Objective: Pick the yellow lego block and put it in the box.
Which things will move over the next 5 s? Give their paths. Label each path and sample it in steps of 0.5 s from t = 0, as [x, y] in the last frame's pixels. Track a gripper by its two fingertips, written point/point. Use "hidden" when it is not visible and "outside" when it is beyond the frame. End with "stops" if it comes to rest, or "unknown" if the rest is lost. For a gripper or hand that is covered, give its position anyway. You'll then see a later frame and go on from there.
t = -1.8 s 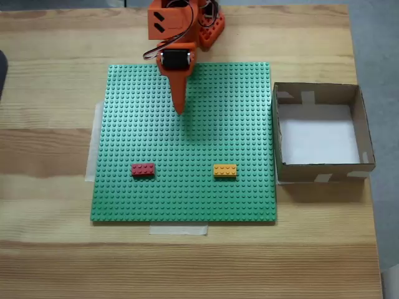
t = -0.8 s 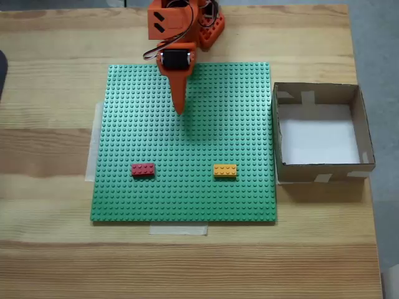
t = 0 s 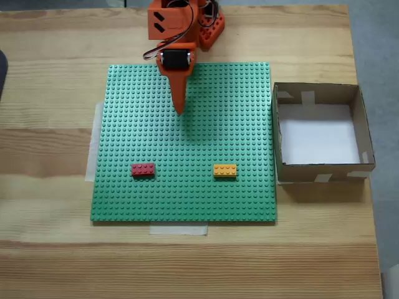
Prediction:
orange gripper: [180, 113]/[180, 110] [180, 113]/[180, 110] [180, 113]/[180, 110] [180, 113]/[180, 110] [180, 113]/[180, 110] [180, 113]/[180, 110] [180, 114]/[180, 111] [183, 105]/[183, 102] [188, 102]/[188, 98] [203, 127]/[202, 121] [218, 154]/[217, 142]

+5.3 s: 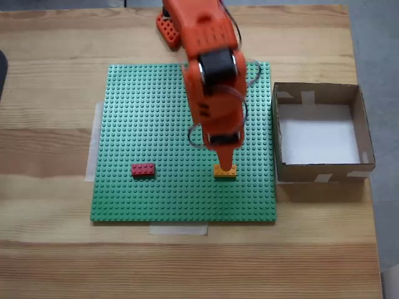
yellow lego block: [224, 171] [224, 171] [224, 171] [225, 171] [225, 167] [233, 145] [246, 112] [282, 82] [316, 84] [337, 106] [330, 126]
orange gripper: [226, 171]/[224, 154] [226, 181]/[224, 161] [226, 186]/[224, 165] [226, 182]/[225, 166] [226, 176]/[225, 163] [235, 152]/[232, 140] [250, 117]/[245, 107] [288, 87]/[279, 78] [324, 88]/[312, 81] [346, 110]/[333, 103] [339, 131]/[326, 123]

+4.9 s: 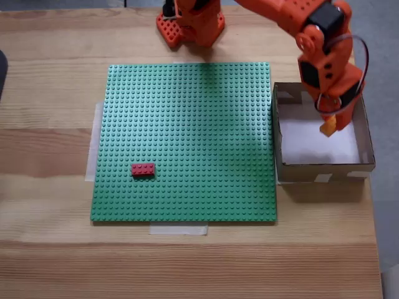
yellow lego block: [331, 125] [325, 133] [324, 139] [322, 140] stops
orange gripper: [340, 130]/[327, 121] [334, 138]/[321, 130] [333, 144]/[320, 136] [340, 146]/[325, 136] [332, 143]/[317, 133] [268, 120]/[261, 114] [208, 104]/[208, 101] [175, 113]/[175, 110] [174, 115]/[174, 112] [177, 114]/[177, 111] [180, 113]/[180, 110]

